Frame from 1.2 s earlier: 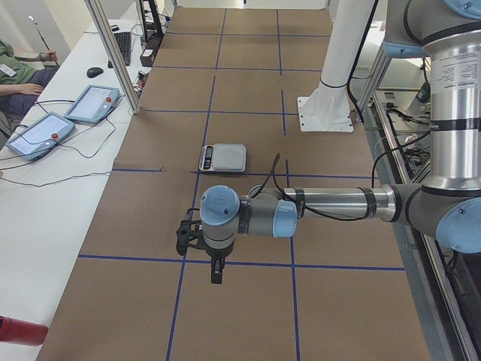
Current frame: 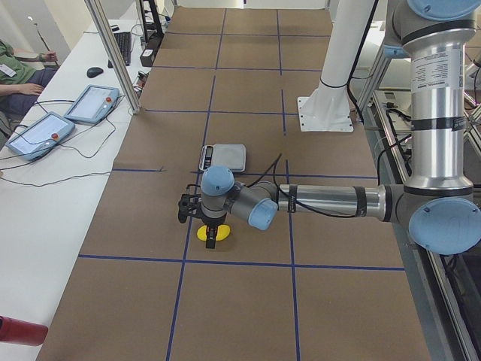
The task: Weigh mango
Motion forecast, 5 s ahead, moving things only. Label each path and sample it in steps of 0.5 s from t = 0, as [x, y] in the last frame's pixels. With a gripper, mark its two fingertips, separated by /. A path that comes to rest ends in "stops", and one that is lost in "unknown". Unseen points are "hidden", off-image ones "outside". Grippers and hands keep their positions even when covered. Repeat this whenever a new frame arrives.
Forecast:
yellow mango: [213, 232] [213, 232] [213, 232] [214, 233] [214, 231] [215, 206] [212, 171] [212, 149] [218, 149] [224, 149] [224, 149]
black robot gripper: [210, 247]/[213, 228] [209, 246]/[212, 226] [208, 244]/[211, 225] [209, 245]/[212, 227] [210, 242]/[213, 226] [210, 218]/[213, 203] [209, 181]/[210, 168] [210, 158]/[211, 146] [217, 158]/[218, 146] [220, 162]/[221, 150] [206, 186]/[209, 171]

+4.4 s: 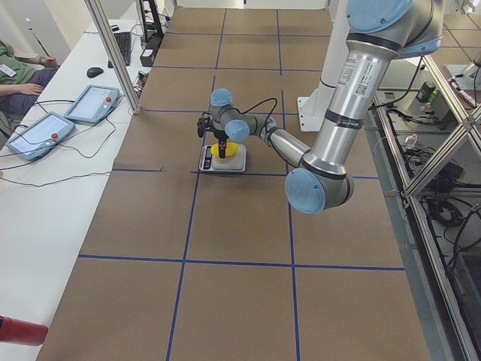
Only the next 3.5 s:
black robot gripper: [222, 159]/[223, 147] [208, 183]/[210, 168] [194, 207]/[198, 190] [180, 231]/[185, 212] [197, 255]/[201, 235] [211, 273]/[213, 252] stops

